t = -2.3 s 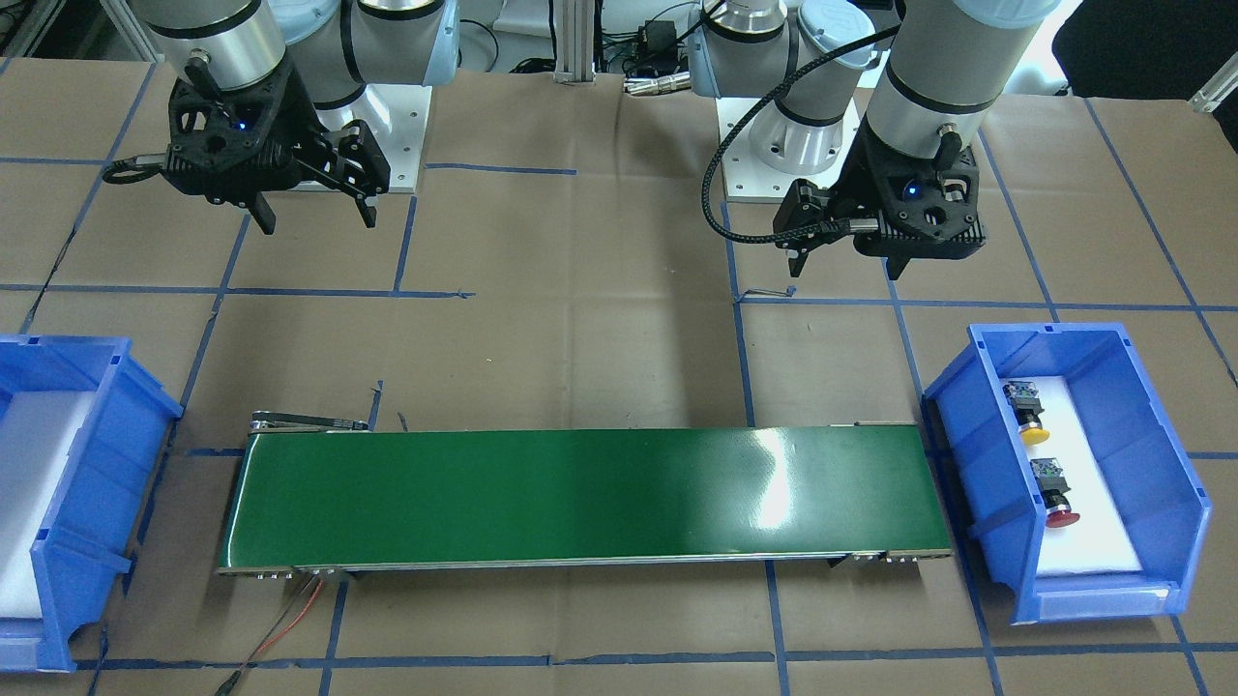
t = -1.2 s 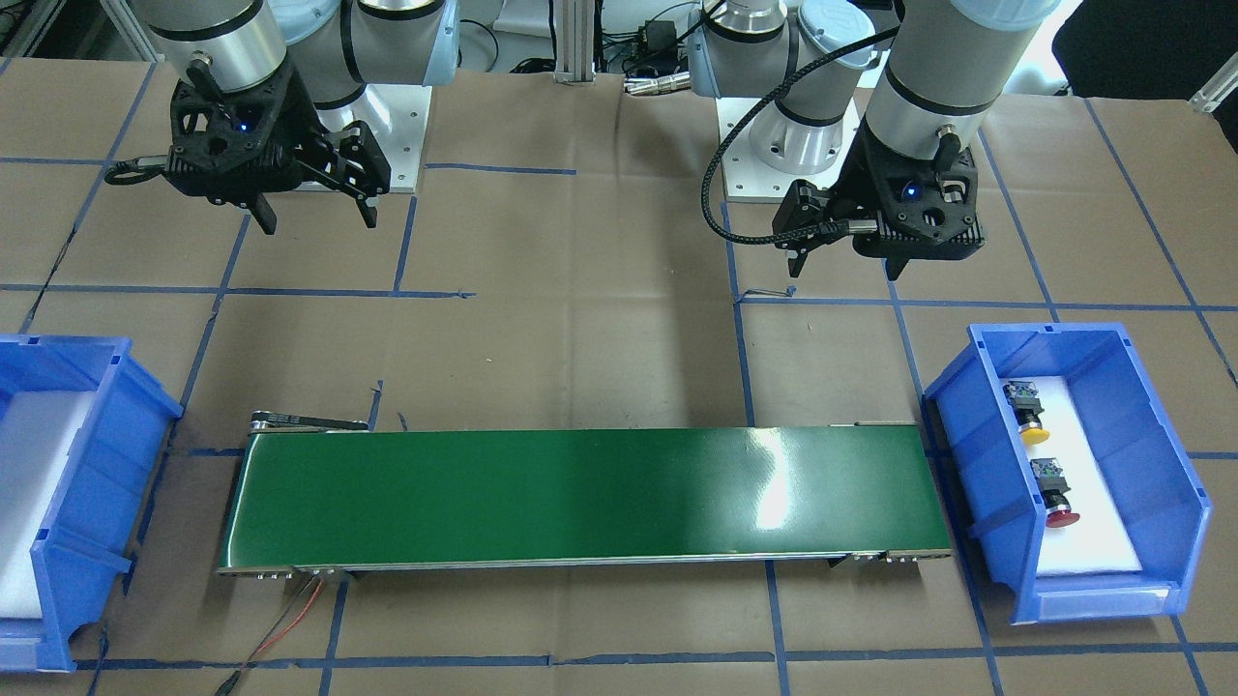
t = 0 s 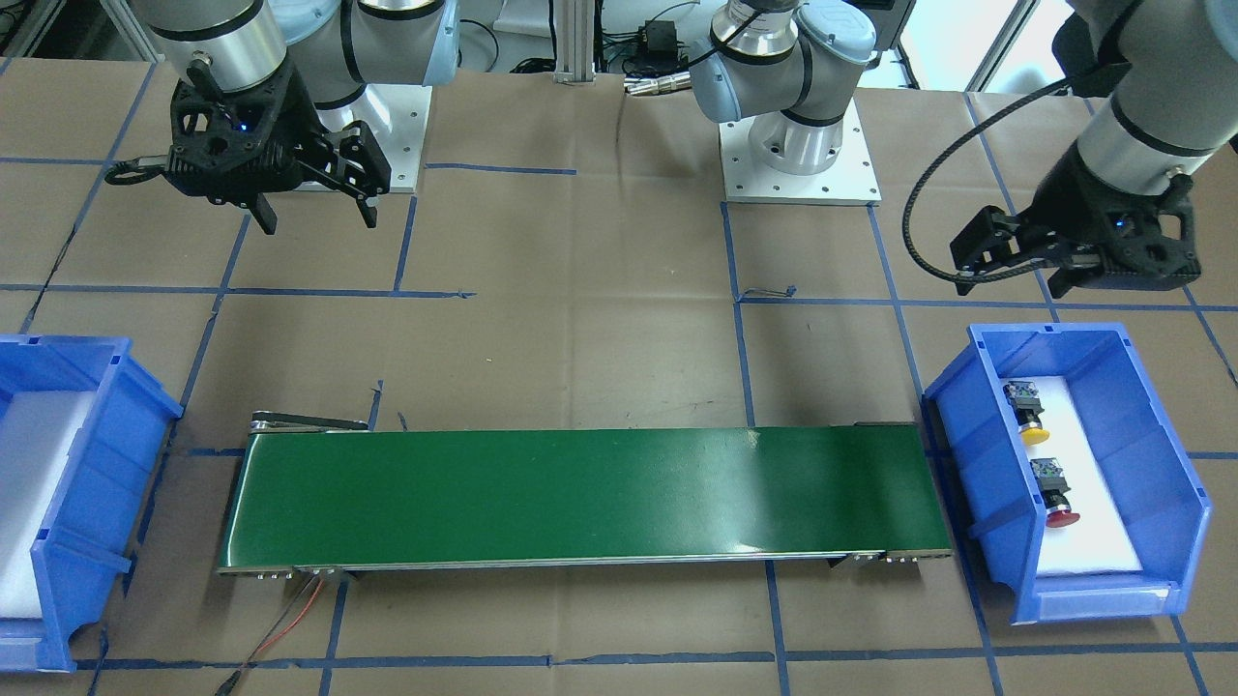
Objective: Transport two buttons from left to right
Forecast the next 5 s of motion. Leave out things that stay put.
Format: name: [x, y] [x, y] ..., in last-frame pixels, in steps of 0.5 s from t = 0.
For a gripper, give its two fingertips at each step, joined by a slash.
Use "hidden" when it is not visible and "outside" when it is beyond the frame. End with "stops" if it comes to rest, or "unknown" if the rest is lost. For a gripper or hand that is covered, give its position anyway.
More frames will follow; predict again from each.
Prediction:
yellow push button: [1027, 412] [1027, 412] [1027, 412] [1027, 412] [1027, 412] [1027, 412] [1044, 405] [1082, 390] [1078, 388] [1014, 404] [950, 422]
robot's left gripper: [1043, 293]/[957, 290] [1123, 330]/[1042, 327] [1140, 383]/[1063, 382] [1105, 413]/[1034, 413] [1069, 407]/[1006, 410] [1050, 406]/[989, 409] [1040, 408]/[996, 410] [1055, 400]/[1027, 402] [1130, 370]/[1099, 371] [1092, 394]/[1058, 394] [957, 410]/[923, 411]

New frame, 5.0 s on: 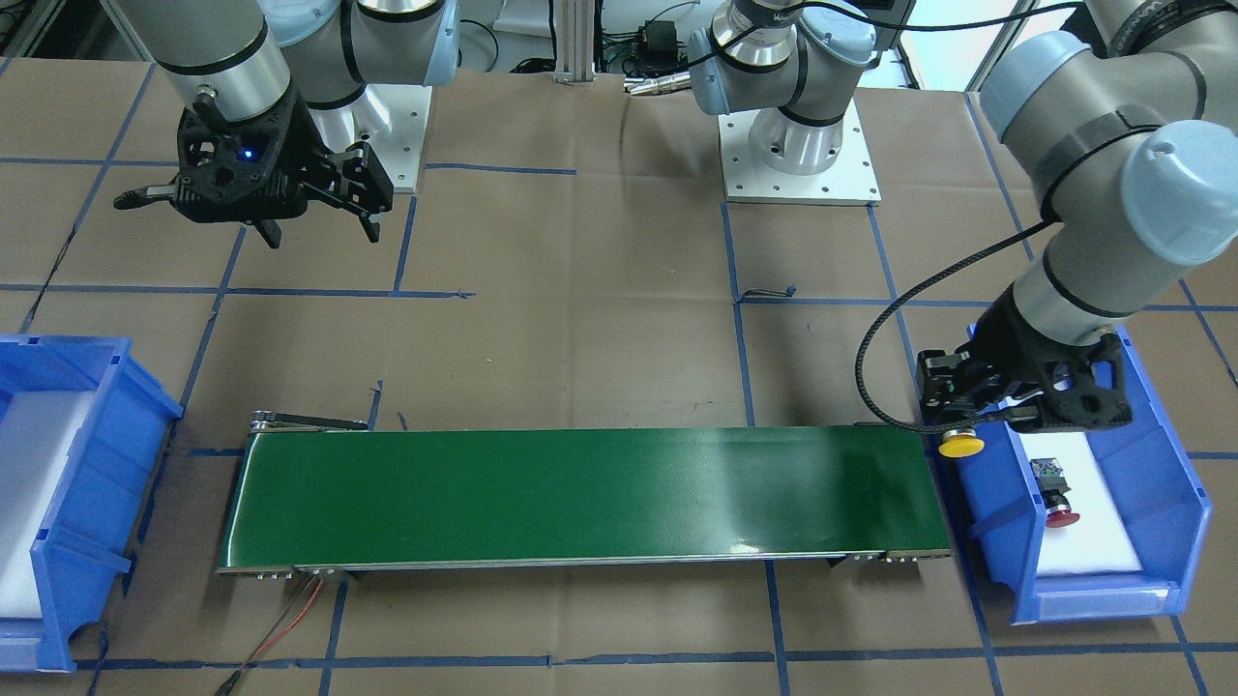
yellow push button: [954, 420] [906, 451] [877, 471] [864, 481] [848, 484] [832, 485] [813, 484] [795, 483] [773, 484] [750, 485] [735, 485]
robot's left gripper: [965, 410]/[930, 411] [903, 443]/[871, 445] [882, 466]/[852, 468] [872, 472]/[842, 475] [907, 469]/[836, 474] [945, 420]/[864, 425] [992, 385]/[905, 388] [1106, 395]/[1019, 391] [1161, 394]/[1081, 390] [1158, 427]/[1079, 423] [1126, 459]/[1053, 454]

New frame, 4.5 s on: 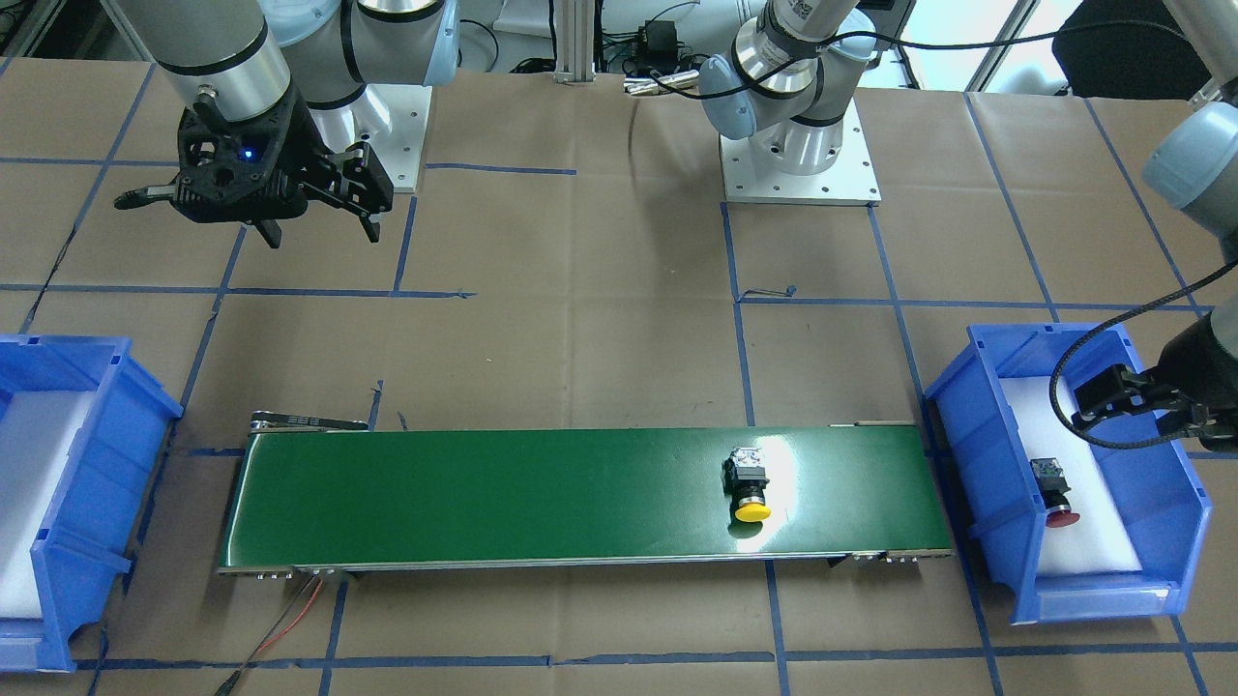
yellow push button: [749, 485] [735, 485] [720, 485] [699, 486] [674, 487] [653, 487] [633, 487] [613, 487] [593, 488] [572, 489] [553, 489]
red push button: [1052, 491] [1052, 491] [1052, 491] [1055, 490] [1058, 489] [1069, 467] [1081, 444] [1093, 420] [1018, 433] [942, 446] [908, 454]
robot's left gripper: [1157, 430]/[1078, 425] [1125, 460]/[1051, 455] [1109, 489]/[1039, 484] [1094, 497]/[1027, 492] [1080, 501]/[1033, 498] [1108, 485]/[1082, 483] [1161, 422]/[1133, 419] [1101, 429]/[1072, 428] [973, 433]/[944, 435] [926, 451]/[898, 454] [921, 460]/[893, 463]
robot's right gripper: [373, 238]/[283, 242] [373, 238]/[283, 242] [373, 238]/[283, 242] [373, 238]/[283, 242] [373, 238]/[283, 242] [373, 238]/[283, 242] [373, 238]/[283, 242] [373, 254]/[284, 258] [368, 324]/[277, 328] [365, 384]/[271, 389] [378, 414]/[286, 422]

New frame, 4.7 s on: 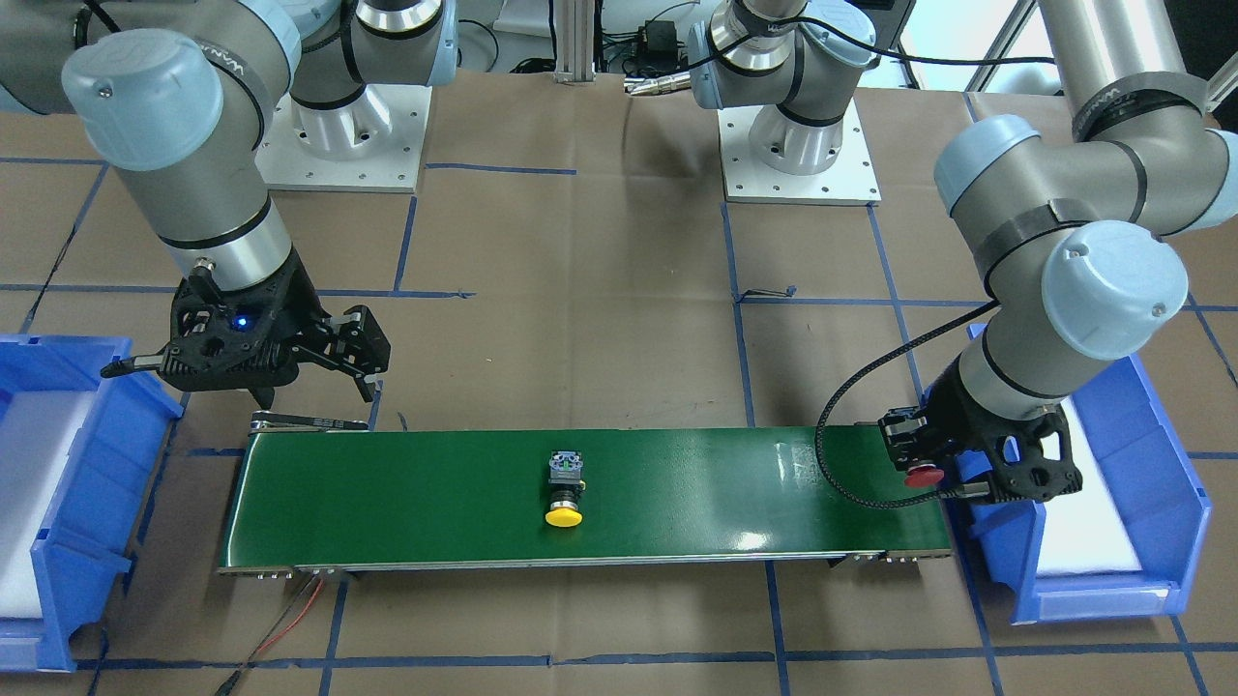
yellow push button: [565, 489] [546, 489] [528, 489] [509, 489] [482, 490] [458, 491] [440, 491] [418, 491] [395, 492] [373, 493] [278, 483]
red push button: [915, 450] [904, 456] [894, 462] [883, 469] [872, 479] [858, 485] [839, 486] [820, 487] [800, 487] [779, 487] [760, 488]
robot's left gripper: [926, 458]/[898, 461] [913, 458]/[886, 461] [898, 466]/[872, 468] [898, 484]/[872, 485] [909, 493]/[862, 496] [927, 476]/[848, 481] [907, 390]/[824, 394] [901, 295]/[815, 297] [901, 286]/[814, 287] stops
robot's right gripper: [366, 394]/[273, 400] [398, 417]/[309, 429] [423, 423]/[338, 438] [427, 436]/[345, 448] [429, 444]/[348, 456] [429, 467]/[351, 473] [432, 479]/[355, 482] [434, 484]/[359, 485] [418, 490]/[342, 487] [405, 495]/[328, 489] [374, 501]/[324, 497]

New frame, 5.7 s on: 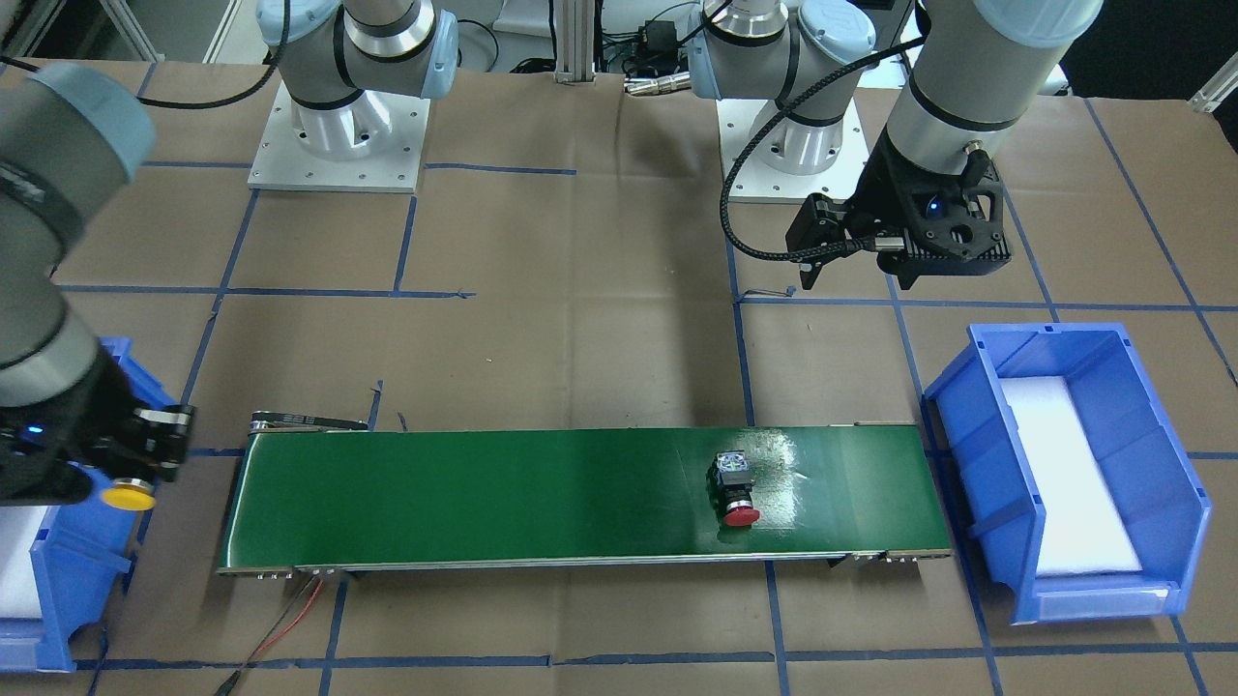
yellow push button: [139, 468] hidden hidden hidden hidden [56, 447] stops
red push button: [735, 489] [717, 489] [700, 489] [681, 490] [661, 490] [640, 491] [620, 492] [600, 492] [580, 493] [559, 493] [539, 493]
robot's right gripper: [185, 476]/[140, 477] outside outside [34, 445]/outside [68, 448]/[32, 455] [76, 443]/[14, 454] [31, 427]/outside outside [115, 388]/outside [302, 399]/[201, 403] [351, 425]/[259, 432]

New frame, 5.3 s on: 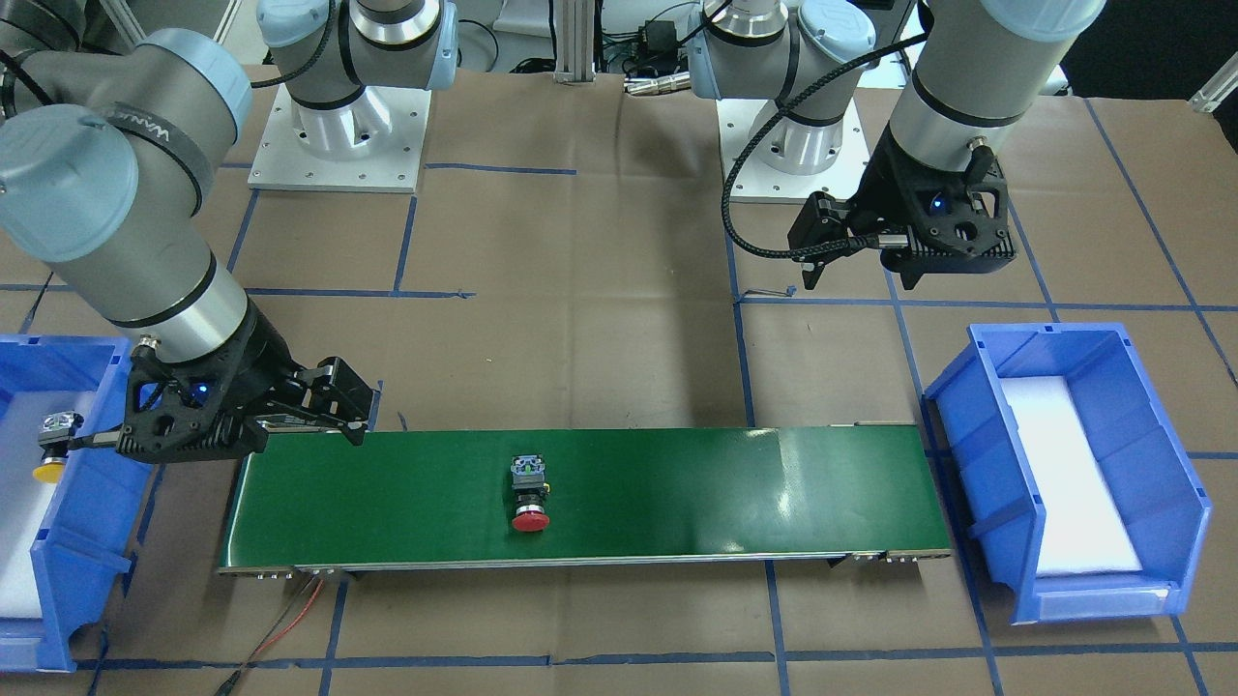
red push button: [528, 493] [510, 494] [492, 494] [474, 495] [451, 495] [428, 495] [403, 496] [377, 497] [348, 493] [318, 489] [290, 485]
robot's right gripper: [357, 438]/[268, 444] [366, 450]/[280, 456] [385, 465]/[304, 473] [387, 472]/[308, 479] [392, 476]/[314, 481] [399, 479]/[323, 482] [405, 488]/[331, 490] [406, 500]/[334, 502] [388, 506]/[319, 504] [364, 495]/[306, 492] [307, 472]/[270, 471]

